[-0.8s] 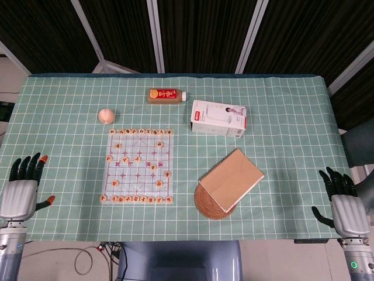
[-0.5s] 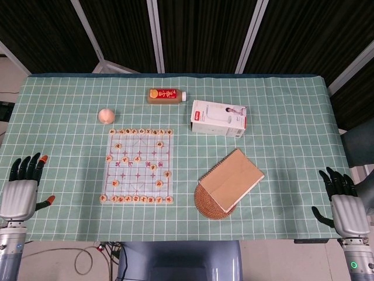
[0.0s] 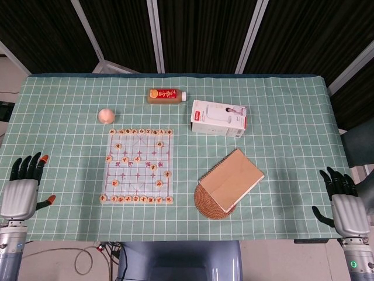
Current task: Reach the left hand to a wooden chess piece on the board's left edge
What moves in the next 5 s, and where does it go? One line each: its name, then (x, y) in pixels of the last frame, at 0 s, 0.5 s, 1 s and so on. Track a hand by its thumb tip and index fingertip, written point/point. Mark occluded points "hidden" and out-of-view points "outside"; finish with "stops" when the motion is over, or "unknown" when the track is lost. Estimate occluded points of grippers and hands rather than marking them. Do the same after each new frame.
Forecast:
left robot hand: (55, 196)/(47, 156) (55, 197)/(47, 156) (54, 194)/(46, 153) (59, 185)/(55, 153) (71, 173)/(72, 151) (84, 164)/(85, 147) (96, 161)/(98, 147) (103, 161)/(104, 149) (107, 163)/(108, 150) stops

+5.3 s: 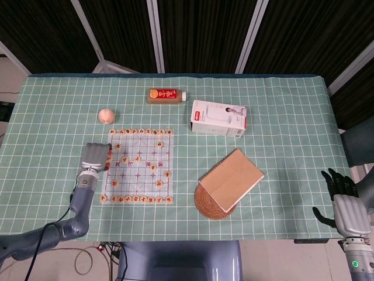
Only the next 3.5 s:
left robot hand: (109, 163)/(110, 153) (109, 162)/(110, 153) (109, 160)/(110, 151) (109, 157)/(110, 148) (109, 157)/(110, 148) (108, 157)/(110, 148) (108, 157)/(110, 143) (109, 158)/(110, 136)

